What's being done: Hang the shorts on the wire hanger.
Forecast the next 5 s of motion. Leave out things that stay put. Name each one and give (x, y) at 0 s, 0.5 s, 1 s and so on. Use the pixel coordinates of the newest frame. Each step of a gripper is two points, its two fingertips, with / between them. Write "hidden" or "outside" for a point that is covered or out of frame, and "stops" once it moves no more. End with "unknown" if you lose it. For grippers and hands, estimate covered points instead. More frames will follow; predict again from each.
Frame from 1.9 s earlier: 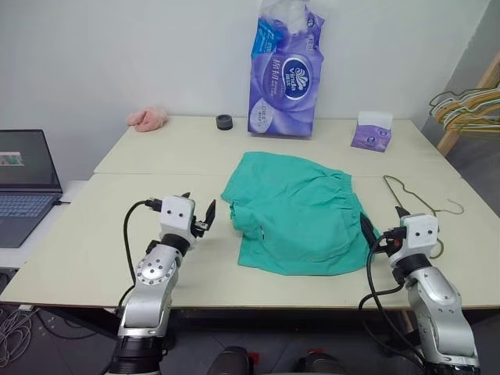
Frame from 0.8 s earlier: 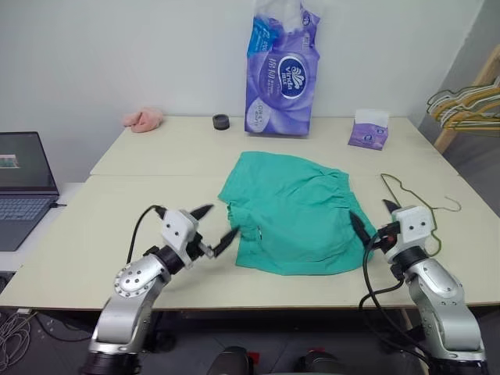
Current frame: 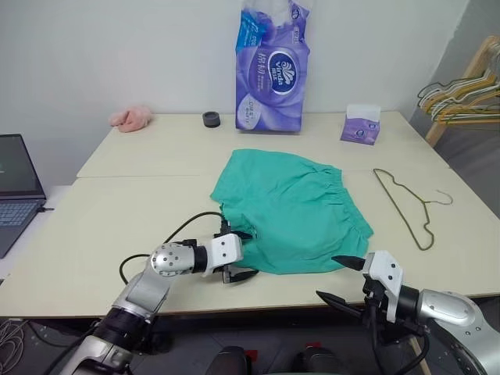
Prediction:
green shorts: (287, 213) (287, 213) (283, 205) (282, 200) (279, 215) (276, 249) (276, 258) (278, 256) (274, 257) stops
olive wire hanger: (410, 205) (410, 205) (402, 201) (402, 201) (402, 201) (402, 201) (402, 201) (402, 201) (395, 197) (390, 197) (383, 199)
left gripper: (253, 237)/(259, 271) (264, 251)/(268, 262) (262, 232)/(262, 235) (249, 221)/(251, 225) (229, 261)/(231, 266) (217, 329)/(220, 335) (229, 336)/(227, 347) (265, 259)/(273, 298) (280, 207)/(292, 243) (286, 206)/(295, 245) (274, 199)/(285, 232)
right gripper: (316, 291)/(331, 258) (317, 291)/(333, 257) (347, 273)/(355, 238) (340, 248)/(341, 231) (343, 255)/(342, 251) (350, 289)/(348, 286) (358, 300)/(349, 290) (378, 245)/(391, 211) (405, 224)/(423, 214) (407, 225)/(412, 222) (405, 230)/(408, 227)

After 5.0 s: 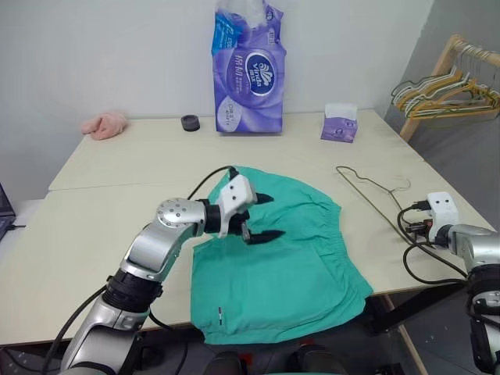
olive wire hanger: (383, 199) (316, 196) (280, 201) (270, 205) (264, 206) (267, 215) (279, 212) (284, 219) (287, 223) (289, 226) (290, 229)
left gripper: (274, 199)/(285, 232) (231, 189)/(244, 210) (221, 206)/(231, 227) (228, 228)/(233, 246) (230, 248)/(233, 252) (232, 252)/(233, 256) (238, 235)/(239, 239) (238, 234)/(239, 238) (239, 235)/(240, 239) (243, 236)/(243, 240) (249, 236)/(249, 243)
right gripper: (405, 230)/(408, 227) (359, 205)/(359, 201) (330, 192)/(330, 188) (320, 189)/(320, 186) (315, 188)/(315, 185) (315, 218)/(317, 196) (331, 240)/(337, 213) (343, 251)/(347, 223) (345, 250)/(349, 228) (339, 251)/(341, 239) (333, 252)/(335, 248)

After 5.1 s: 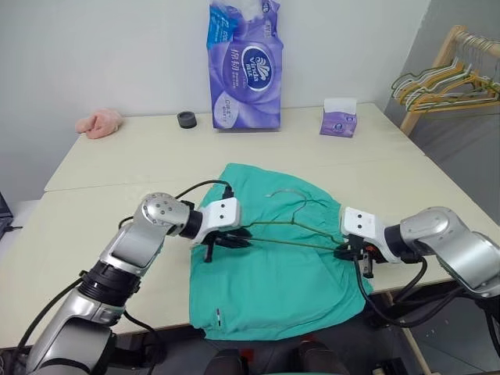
green shorts: (271, 257) (271, 257) (270, 258) (269, 258) (267, 258) (267, 258) (267, 256) (268, 255) (265, 250) (259, 258) (257, 259)
olive wire hanger: (289, 230) (304, 222) (381, 228) (379, 234) (375, 240) (373, 240) (352, 230) (337, 208) (318, 189) (290, 214) (283, 223)
left gripper: (252, 235)/(252, 245) (244, 197)/(252, 217) (238, 202)/(245, 219) (245, 209)/(250, 229) (248, 215)/(252, 235) (249, 216)/(254, 237) (247, 216)/(252, 237) (243, 211)/(251, 230) (230, 152)/(247, 173) (246, 169)/(248, 201) (250, 199)/(246, 231)
right gripper: (333, 254)/(334, 250) (345, 256)/(346, 252) (405, 284)/(407, 281) (402, 293)/(404, 290) (400, 300)/(403, 296) (401, 295)/(404, 292) (381, 284)/(383, 281) (360, 258)/(362, 255) (342, 234)/(344, 231) (332, 243)/(333, 240) (329, 246)/(330, 242)

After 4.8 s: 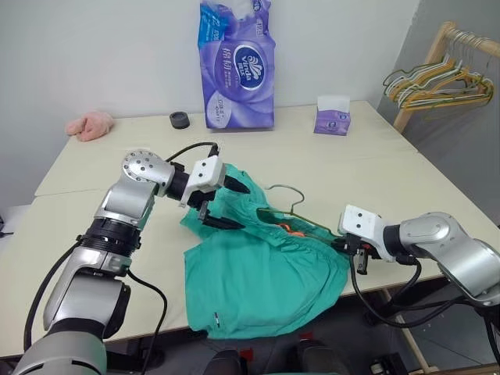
green shorts: (257, 259) (257, 259) (259, 259) (255, 259) (252, 259) (252, 260) (256, 262) (259, 264) (262, 265) (280, 256) (293, 249)
olive wire hanger: (285, 222) (280, 223) (283, 223) (282, 216) (282, 208) (282, 207) (280, 207) (276, 217) (273, 234) (285, 227) (295, 223)
left gripper: (251, 192)/(245, 227) (250, 209)/(247, 237) (247, 222)/(249, 229) (245, 219)/(247, 225) (244, 216)/(246, 220) (244, 216)/(246, 220) (242, 218)/(244, 222) (237, 226)/(238, 230) (230, 236)/(230, 240) (241, 228)/(241, 232) (250, 227)/(250, 231)
right gripper: (330, 245)/(332, 242) (327, 246)/(328, 242) (331, 243)/(332, 239) (334, 259)/(344, 250) (337, 274)/(356, 261) (320, 273)/(336, 264) (327, 267)/(334, 263) (337, 266)/(340, 264) (337, 266)/(340, 264) (334, 241)/(336, 239) (327, 229)/(328, 224)

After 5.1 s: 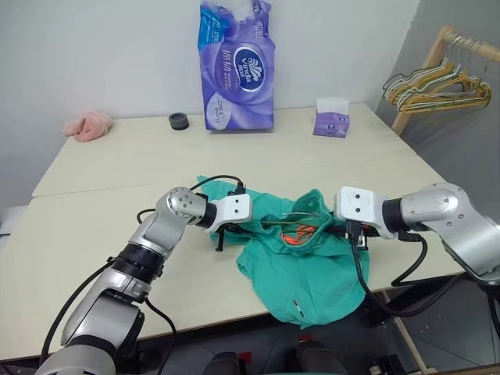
green shorts: (294, 249) (295, 250) (296, 251) (297, 251) (297, 252) (297, 252) (303, 261) (306, 262) (309, 263) (316, 266) (320, 265)
olive wire hanger: (296, 223) (297, 225) (297, 225) (298, 226) (300, 225) (305, 221) (312, 228) (314, 230) (317, 230) (326, 234) (326, 230)
left gripper: (252, 229)/(252, 233) (253, 230)/(253, 234) (255, 231)/(255, 235) (257, 232)/(258, 236) (254, 223)/(258, 234) (246, 198)/(255, 227) (239, 216)/(242, 239) (233, 227)/(233, 236) (231, 222)/(231, 228) (230, 218)/(230, 221) (234, 216)/(234, 219)
right gripper: (325, 231)/(327, 225) (334, 255)/(337, 221) (336, 251)/(337, 228) (337, 247)/(337, 235) (338, 248)/(339, 242) (341, 255)/(342, 251) (350, 261)/(351, 257) (353, 262)/(355, 258) (358, 264)/(359, 260) (365, 269)/(367, 266) (364, 266)/(366, 263)

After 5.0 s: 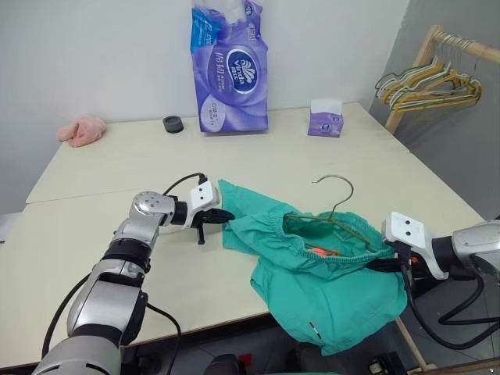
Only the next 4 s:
green shorts: (320, 265) (322, 256) (377, 249) (458, 228) (492, 227) (497, 231) (498, 232) (498, 240) (486, 258)
olive wire hanger: (326, 230) (338, 205) (428, 215) hidden hidden hidden hidden hidden hidden
left gripper: (234, 216)/(234, 219) (236, 173)/(244, 189) (310, 196)/(316, 217) (371, 200)/(376, 226) (404, 193)/(407, 223) (441, 178)/(441, 213) (449, 174)/(447, 210) (441, 172)/(440, 207) (310, 149)/(323, 169)
right gripper: (364, 266)/(366, 263) (362, 252)/(365, 249) (427, 255)/(430, 252) outside outside outside outside outside (384, 155)/(426, 138)

